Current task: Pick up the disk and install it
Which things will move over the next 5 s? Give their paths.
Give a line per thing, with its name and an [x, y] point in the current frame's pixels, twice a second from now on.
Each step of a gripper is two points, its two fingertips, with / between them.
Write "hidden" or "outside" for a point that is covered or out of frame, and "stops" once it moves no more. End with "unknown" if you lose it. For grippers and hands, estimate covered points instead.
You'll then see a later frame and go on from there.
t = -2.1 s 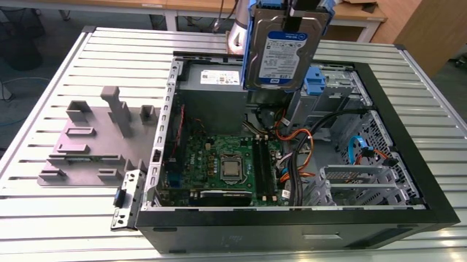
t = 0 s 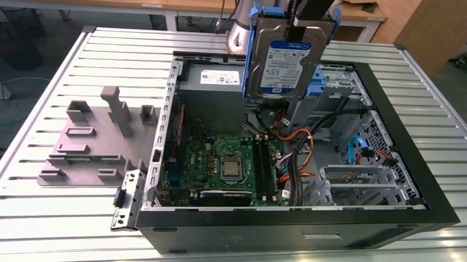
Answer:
hard drive in blue caddy: [287, 54] [288, 56] [289, 58] [290, 61] [290, 63] [291, 65] [291, 67] [292, 69] [293, 72] [294, 74] [295, 77]
black Robotiq gripper: [294, 41]/[293, 30] [295, 43]/[294, 32] [296, 45]/[295, 34] [297, 48]/[295, 37] [298, 50]/[296, 39] [299, 53]/[297, 42] [299, 56]/[298, 45] [300, 59]/[299, 47] [301, 62]/[300, 50] [302, 65]/[301, 53] [303, 68]/[302, 56]

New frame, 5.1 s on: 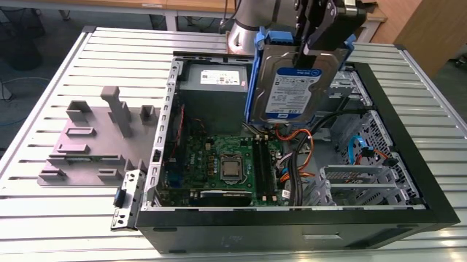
hard drive in blue caddy: [296, 77] [297, 81] [298, 84] [300, 87] [301, 90] [302, 94] [303, 98] [304, 101] [305, 104] [306, 107] [308, 109]
black Robotiq gripper: [304, 68]/[302, 57] [306, 72]/[304, 60] [307, 75]/[306, 63] [308, 79]/[307, 67] [309, 82]/[308, 71] [311, 87]/[309, 74] [312, 90]/[310, 78] [313, 94]/[311, 82] [315, 98]/[312, 86] [316, 101]/[313, 88] [316, 104]/[314, 90]

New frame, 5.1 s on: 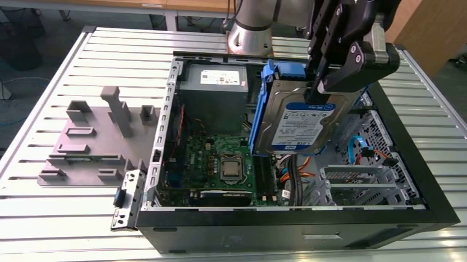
hard drive in blue caddy: [308, 109] [309, 111] [309, 113] [310, 115] [311, 117] [312, 119] [312, 119] [312, 121] [313, 123] [315, 124] [318, 126]
black Robotiq gripper: [317, 104]/[314, 91] [317, 106]/[315, 93] [318, 108]/[316, 95] [319, 110]/[317, 97] [320, 113]/[318, 100] [320, 115]/[318, 102] [320, 116]/[318, 103] [321, 119]/[319, 106] [322, 121]/[319, 108] [324, 123]/[322, 109] [327, 124]/[325, 111]

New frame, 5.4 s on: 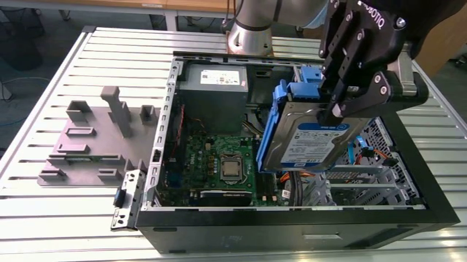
hard drive in blue caddy: [320, 127] [326, 127] [332, 127] [336, 126] [339, 126] [341, 126] [344, 126] [346, 127] [350, 127] [355, 127] [360, 128]
black Robotiq gripper: [329, 125]/[327, 112] [337, 126]/[334, 113] [343, 126]/[340, 113] [347, 125]/[344, 112] [351, 125]/[348, 112] [353, 125]/[350, 112] [356, 125]/[353, 112] [359, 125]/[356, 112] [363, 126]/[360, 112] [369, 126]/[365, 113] [374, 127]/[370, 114]

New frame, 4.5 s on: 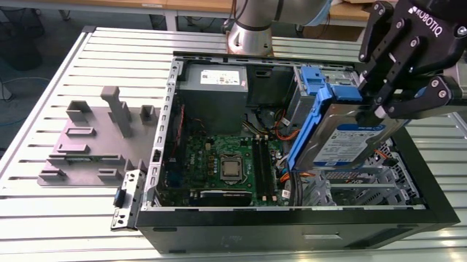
hard drive in blue caddy: [355, 127] [360, 128] [365, 128] [370, 129] [375, 131] [378, 134] [381, 136] [386, 137] [392, 137] [398, 137] [401, 138]
black Robotiq gripper: [369, 126]/[365, 113] [374, 127]/[370, 114] [379, 128]/[376, 115] [385, 128]/[381, 115] [390, 130]/[386, 117] [393, 133]/[390, 120] [397, 136]/[393, 122] [403, 136]/[399, 123] [410, 136]/[405, 123] [417, 137]/[412, 124] [420, 138]/[416, 125]

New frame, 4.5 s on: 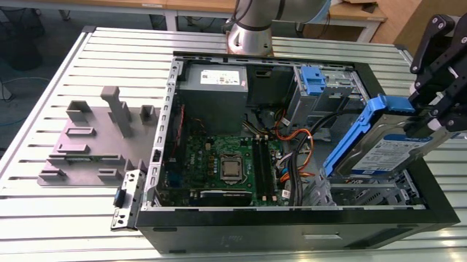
hard drive in blue caddy: [398, 137] [401, 138] [404, 138] [402, 137] [401, 138] [401, 139] [399, 141] [397, 143] [394, 145] [391, 149] [388, 152]
black Robotiq gripper: [417, 137]/[412, 124] [420, 138]/[416, 125] [422, 138]/[418, 125] [421, 138]/[417, 125] [420, 138]/[416, 125] [420, 139]/[415, 126] [417, 142]/[412, 129] [414, 144]/[410, 131] [411, 147]/[407, 134] [407, 151]/[403, 138] [403, 154]/[399, 142]

